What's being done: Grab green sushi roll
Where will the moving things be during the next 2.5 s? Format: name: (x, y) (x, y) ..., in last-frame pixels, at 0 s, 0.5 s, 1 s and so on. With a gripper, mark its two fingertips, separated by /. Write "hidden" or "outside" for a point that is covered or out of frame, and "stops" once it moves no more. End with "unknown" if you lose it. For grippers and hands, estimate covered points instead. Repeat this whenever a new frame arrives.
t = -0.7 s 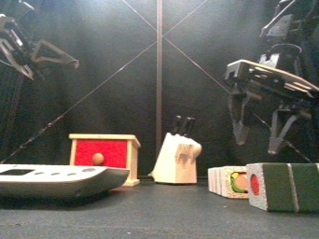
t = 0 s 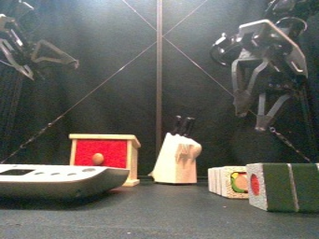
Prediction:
right gripper: (241, 116)/(260, 130) (263, 121)/(267, 132) (279, 144)/(289, 152) (291, 170)/(312, 177) (294, 182)/(315, 192) (296, 189)/(317, 200)

